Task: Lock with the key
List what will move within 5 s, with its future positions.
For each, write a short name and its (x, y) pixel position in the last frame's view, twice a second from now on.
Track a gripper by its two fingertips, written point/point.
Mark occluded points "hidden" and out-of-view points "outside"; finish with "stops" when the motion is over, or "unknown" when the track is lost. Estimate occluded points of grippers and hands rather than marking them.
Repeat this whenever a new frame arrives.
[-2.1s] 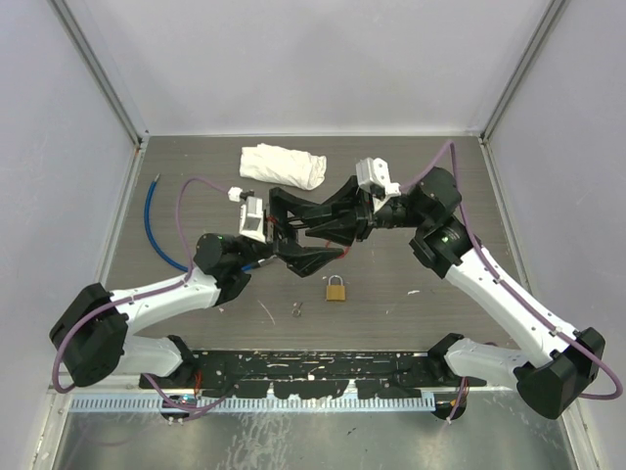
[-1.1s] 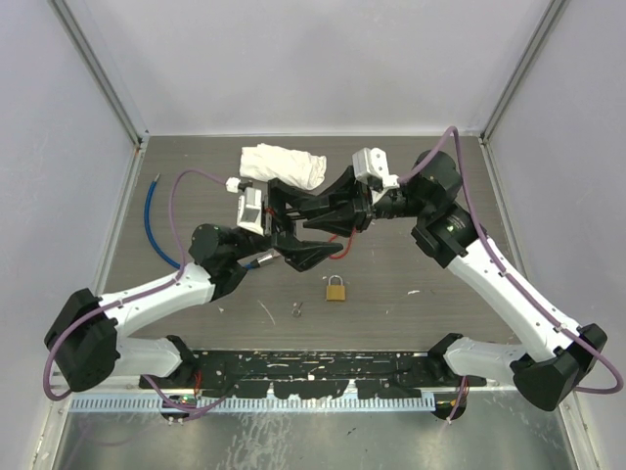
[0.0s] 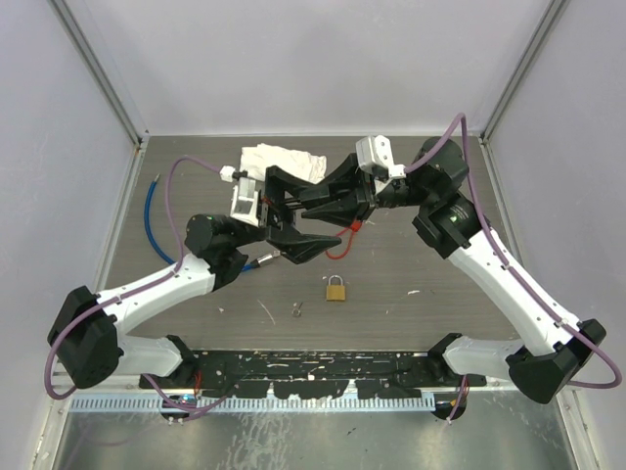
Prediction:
black padlock: (306, 199) (307, 196) (309, 198) (314, 211) (318, 224) (323, 232) (330, 233) (335, 239) (337, 243) (337, 240) (335, 236)
robot's left gripper: (346, 198)/(346, 242) (344, 200)/(345, 238) (345, 211)/(343, 247) (351, 239)/(335, 276) (330, 234)/(333, 262) (313, 235)/(316, 267) (309, 239)/(310, 264) (316, 263)/(306, 305) (302, 250)/(305, 291) (288, 248)/(297, 273) (311, 249)/(320, 264)
robot's right gripper: (293, 219)/(291, 203) (292, 217)/(291, 202) (293, 219)/(291, 204) (289, 243)/(284, 228) (305, 240)/(304, 229) (324, 241)/(323, 233) (329, 243)/(326, 234) (334, 249)/(330, 240) (337, 254)/(332, 244) (334, 247)/(332, 237) (333, 247)/(332, 238)

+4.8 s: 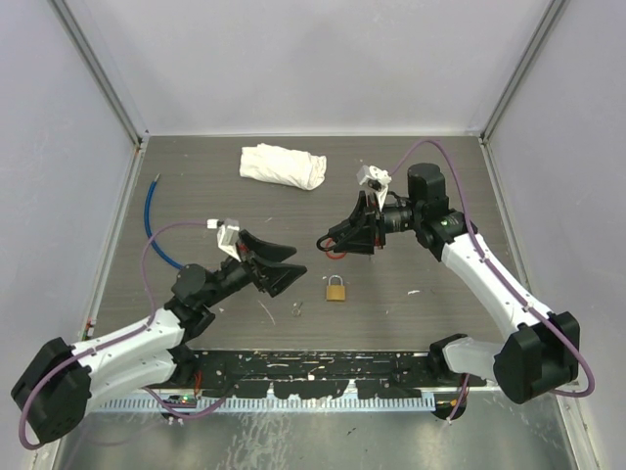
black padlock: (335, 236) (335, 236) (336, 237) (333, 241) (328, 247) (325, 252) (324, 257) (324, 258) (319, 260) (313, 278) (312, 273)
black-headed keys: hidden hidden hidden hidden hidden (348, 246) (347, 250) (347, 250) (341, 256) (338, 275) (338, 273)
robot's left gripper: (296, 249)/(305, 266) (318, 245)/(325, 255) (325, 243)/(326, 245) (317, 248)/(318, 249) (313, 250)/(314, 251) (307, 253)/(308, 253) (299, 247)/(306, 254) (310, 258)/(316, 264) (313, 267)/(314, 268) (305, 284)/(306, 285) (305, 279)/(305, 281)
robot's right gripper: (333, 247)/(332, 238) (333, 247)/(332, 238) (333, 248)/(332, 239) (332, 254)/(330, 246) (335, 239)/(333, 232) (326, 241)/(325, 236) (325, 243)/(324, 238) (325, 242)/(323, 237) (332, 243)/(331, 235) (337, 255)/(335, 237) (331, 265)/(330, 257)

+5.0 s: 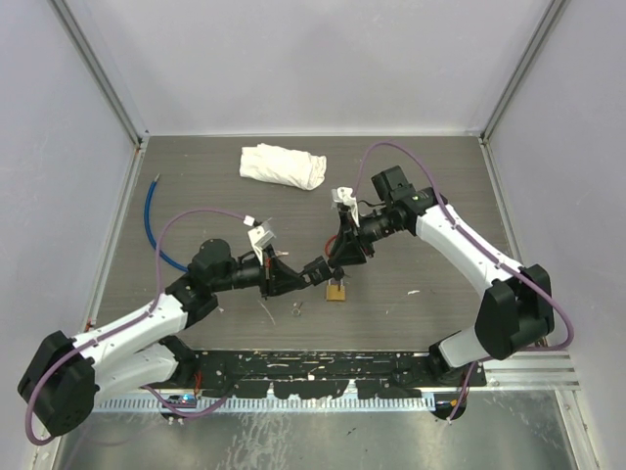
black padlock: (312, 273) (304, 268) (294, 237) (285, 205) (285, 210) stops
black-headed keys: (338, 273) (341, 262) (327, 235) (314, 209) (313, 212) (314, 212) (314, 212) (314, 212) (314, 212) (314, 212) hidden
blue cable lock: (195, 244) (195, 244) (195, 244) (195, 244) (195, 244) (195, 244) (195, 244) (195, 244) (197, 243) (213, 236) (234, 224)
robot's left gripper: (305, 279)/(305, 281) (294, 273)/(295, 274) (293, 263)/(294, 263) (284, 212)/(286, 211) (276, 218)/(287, 211) (245, 223)/(267, 219) (249, 236)/(274, 259) (251, 256)/(263, 271) (258, 263)/(263, 269) (269, 235)/(275, 240) (275, 203)/(281, 205)
robot's right gripper: (331, 264)/(330, 257) (336, 255)/(335, 254) (351, 236)/(351, 235) (311, 198)/(312, 198) (309, 204)/(318, 202) (323, 198)/(334, 185) (349, 241)/(355, 215) (349, 243)/(354, 217) (349, 247)/(353, 222) (346, 250)/(348, 226) (297, 262)/(299, 231)

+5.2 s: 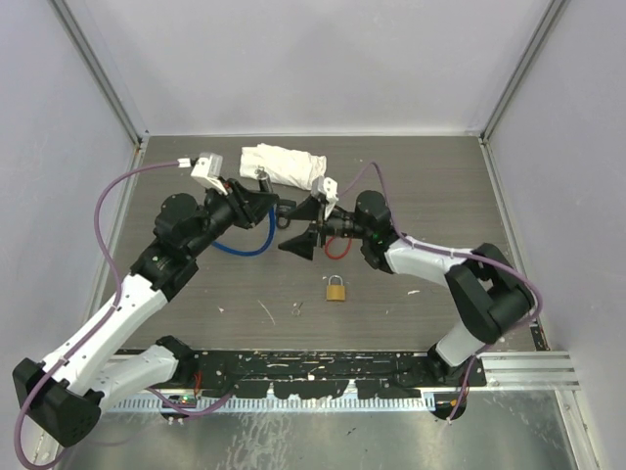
blue cable lock: (242, 218) (249, 207) (295, 156) (344, 121) (388, 91) (431, 75) (421, 125) (381, 195) (360, 215) (358, 220) (357, 221)
robot's left gripper: (270, 193)/(276, 194) (264, 182)/(271, 181) (215, 195)/(237, 202) (230, 217)/(255, 241) (243, 187)/(267, 219) (251, 179)/(278, 211) (261, 189)/(279, 238) (315, 188)/(321, 241) (323, 185)/(327, 232) (329, 203)/(330, 228) (328, 213)/(329, 224)
robot's right gripper: (279, 244)/(285, 216) (261, 221)/(261, 217) (298, 139)/(298, 135) (337, 118)/(336, 116) (389, 76)/(390, 72) (425, 49)/(431, 44) (423, 135)/(427, 130) (375, 208)/(376, 203) (355, 232)/(355, 227) (352, 235)/(352, 230) (350, 240)/(350, 232)

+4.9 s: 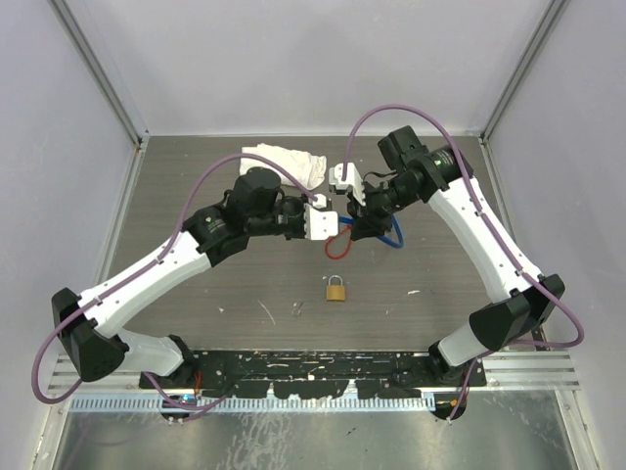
blue cable lock: (358, 222) (354, 217) (351, 211) (353, 200) (358, 196) (356, 199) (354, 207) (345, 207) (328, 205) (324, 215) (320, 225)
robot's left gripper: (329, 212)/(329, 223) (323, 211)/(326, 222) (321, 202)/(325, 211) (317, 177)/(333, 205) (263, 174)/(290, 202) (276, 204)/(292, 207) (335, 199)/(355, 188) (360, 191)/(362, 190) (329, 198)/(331, 198) (319, 177)/(320, 178) (316, 221)/(316, 222)
robot's right gripper: (351, 238)/(351, 233) (356, 230)/(358, 214) (359, 211)/(360, 207) (365, 200)/(366, 195) (368, 200)/(369, 196) (366, 206)/(367, 202) (361, 212)/(362, 208) (358, 218)/(360, 214) (359, 246)/(365, 215) (369, 240)/(375, 208) (379, 234)/(386, 198)

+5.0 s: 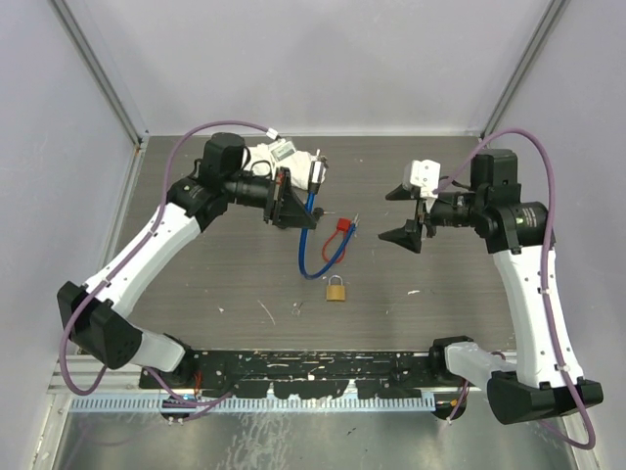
blue cable lock: (320, 226) (318, 239) (320, 246) (321, 251) (322, 254) (325, 254) (326, 251) (325, 253) stops
robot's left gripper: (315, 222)/(316, 223) (311, 240)/(311, 241) (318, 250)/(318, 251) (320, 258)/(320, 259) (319, 254)/(321, 259) (288, 224)/(303, 259) (310, 235)/(321, 265) (320, 243)/(321, 247) (315, 251)/(316, 254) (316, 257)/(316, 260) (315, 257)/(315, 260)
robot's right gripper: (380, 234)/(387, 197) (380, 233)/(380, 188) (350, 234)/(339, 197) (343, 233)/(332, 209) (346, 228)/(340, 217) (355, 234)/(350, 223) (352, 237)/(349, 225) (353, 247)/(349, 217) (374, 249)/(376, 216) (370, 252)/(370, 238) (368, 247)/(368, 245)

